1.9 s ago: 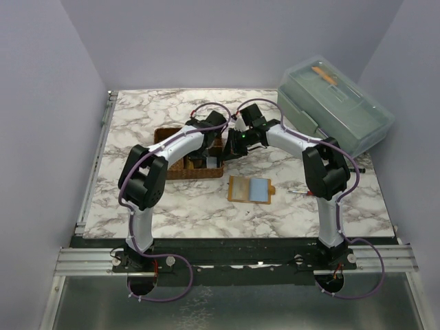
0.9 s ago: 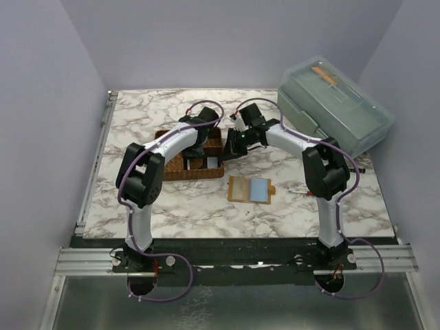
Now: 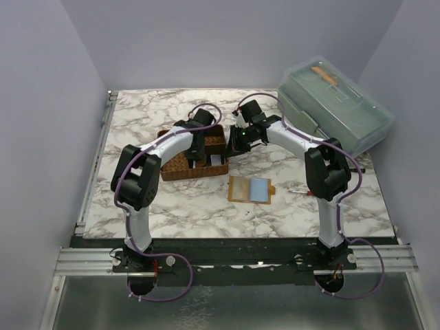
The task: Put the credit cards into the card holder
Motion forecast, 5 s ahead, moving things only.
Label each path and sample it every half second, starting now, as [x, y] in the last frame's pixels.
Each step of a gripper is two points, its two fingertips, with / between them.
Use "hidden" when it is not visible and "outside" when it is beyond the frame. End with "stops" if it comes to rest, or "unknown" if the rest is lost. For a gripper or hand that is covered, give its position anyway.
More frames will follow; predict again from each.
black credit card: hidden [194, 159] [196, 155] [198, 151] [199, 149] [202, 150] [205, 151] [207, 152] [207, 150] [208, 148] [206, 145]
white credit card: [194, 163] [192, 159] [194, 155] [196, 151] [198, 149] [200, 151] [202, 152] [204, 153] [204, 151] [205, 149] [205, 146]
robot's left gripper: [193, 160]/[195, 160] [196, 154]/[197, 154] [196, 144]/[197, 143] [200, 139]/[201, 138] [204, 139]/[205, 139] [205, 142]/[206, 141] [203, 146]/[206, 143] [202, 147]/[205, 142] [199, 151]/[202, 145] [191, 149]/[195, 141] [196, 153]/[199, 146]
robot's right gripper: [227, 156]/[227, 156] [226, 154]/[234, 155] [227, 140]/[241, 140] [211, 134]/[221, 137] [203, 142]/[209, 145] [201, 149]/[206, 151] [206, 153]/[206, 154] [213, 153]/[213, 154] [214, 150]/[214, 150] [211, 151]/[211, 151] [210, 150]/[210, 150]

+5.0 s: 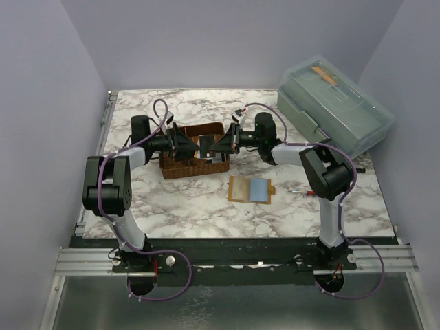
black credit card: [206, 145] [206, 145] [210, 142] [210, 142] [208, 142] [208, 144] [208, 147] [208, 149] [221, 145] [232, 140] [241, 147]
white credit card: [205, 146] [205, 146] [208, 143] [207, 142] [206, 143] [204, 143] [202, 144] [199, 144] [199, 145] [208, 152] [206, 157]
robot's left gripper: [196, 153]/[199, 146] [201, 152]/[202, 149] [202, 152]/[202, 150] [201, 150]/[201, 149] [200, 150]/[200, 148] [197, 151]/[197, 150] [195, 149]/[195, 149] [193, 149]/[193, 149] [195, 150]/[195, 150] [203, 159]/[203, 159] [200, 163]/[201, 163]
robot's right gripper: [210, 150]/[210, 150] [210, 148]/[210, 148] [214, 146]/[214, 146] [213, 146]/[213, 146] [211, 147]/[211, 147] [210, 148]/[210, 149] [210, 149]/[211, 151] [212, 153]/[212, 153] [225, 147]/[225, 147] [234, 144]/[234, 144] [243, 149]/[243, 149]

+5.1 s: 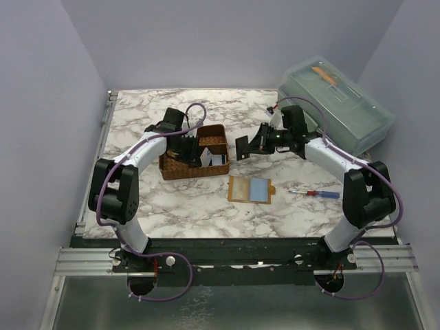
black credit card: [242, 148] [247, 183] [252, 190] [253, 192] [252, 192] [250, 189] [250, 186] [252, 186] [247, 187] [242, 187] [239, 188]
robot's left gripper: [199, 164]/[201, 165] [195, 144]/[203, 145] [238, 181]/[243, 183] [234, 195]/[237, 196] [234, 195]/[236, 196] [233, 195]/[236, 196] [234, 195]/[237, 197] [234, 195]/[239, 197] [229, 196]/[233, 197] [227, 195]/[233, 197] [224, 192]/[226, 193]
robot's right gripper: [244, 151]/[244, 151] [250, 188]/[250, 188] [255, 191]/[255, 191] [256, 194]/[256, 194] [255, 196]/[255, 196] [253, 190]/[253, 190] [252, 188]/[252, 188] [251, 188]/[255, 190] [253, 189]/[257, 190] [242, 189]/[247, 190] [244, 189]/[248, 190]

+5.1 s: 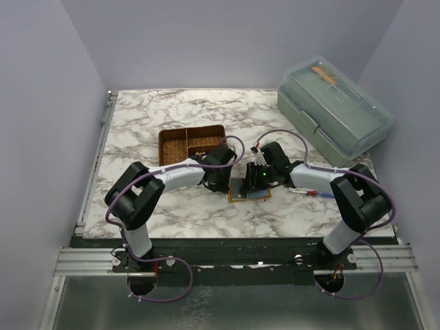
orange card holder: [250, 188] [250, 188] [250, 188] [249, 188] [244, 189] [237, 191] [237, 191] [239, 191] [248, 189] [257, 188] [252, 195]
black credit card: [238, 188] [239, 188] [239, 188] [239, 189] [234, 190] [226, 190] [226, 189] [230, 188] [236, 186] hidden hidden
robot's left gripper: [226, 191]/[228, 192] [224, 191]/[228, 192] [223, 191]/[236, 188] [223, 190]/[234, 186] [234, 187]/[244, 183] [249, 177]/[260, 174] [215, 191]/[230, 187] [218, 189]/[233, 184] [236, 185]/[250, 182] [251, 184]/[264, 182] [244, 185]/[259, 183]
robot's right gripper: [241, 190]/[245, 190] [242, 190]/[252, 190] [263, 184]/[278, 185] [268, 182]/[271, 182] [266, 182]/[268, 183] [259, 187]/[260, 187] [261, 190]/[262, 191] [261, 191]/[262, 191] [260, 191]/[261, 191] [260, 192]/[261, 193] [264, 196]/[267, 197]

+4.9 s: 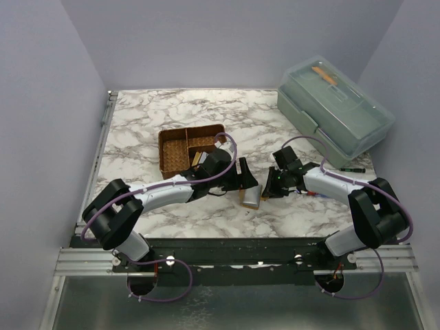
robot's left gripper: [242, 186]/[257, 184] [250, 188]/[264, 187] [254, 194]/[266, 192] [252, 198]/[261, 196] [249, 200]/[255, 199] [248, 200]/[252, 200] stops
robot's right gripper: [263, 195]/[266, 196] [265, 195]/[271, 196] [272, 197]/[277, 198] [275, 196]/[275, 196] [274, 195]/[275, 195] [269, 191]/[269, 191] [259, 188]/[259, 188] [255, 191]/[255, 191] [257, 190]/[262, 191] stops

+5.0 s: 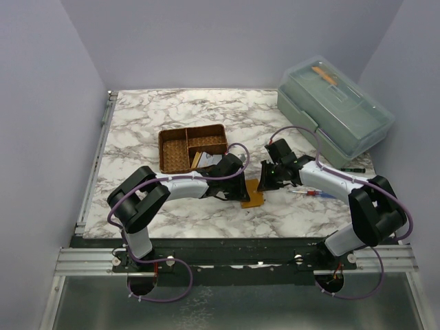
orange card holder: [252, 194] [252, 194] [252, 193] [252, 193] [252, 193] [252, 193] [254, 191] [255, 190] [257, 189] [285, 177] [294, 172]
robot's left gripper: [248, 199]/[249, 199] [248, 199]/[249, 199] [248, 199]/[249, 199] [248, 199]/[249, 199] [248, 199]/[249, 199] [247, 198]/[247, 198] [241, 186]/[249, 185] [222, 177]/[234, 172] [222, 179]/[233, 174] [221, 174]/[232, 171] [221, 156]/[236, 153]
robot's right gripper: [259, 189]/[260, 189] [258, 189]/[258, 189] [253, 190]/[253, 190] [251, 190]/[251, 190] [250, 189]/[250, 189] [249, 191]/[249, 191] [253, 169]/[262, 172] [255, 177]/[267, 180] [246, 192]/[268, 191] [279, 169]/[299, 175] [291, 131]/[315, 138]

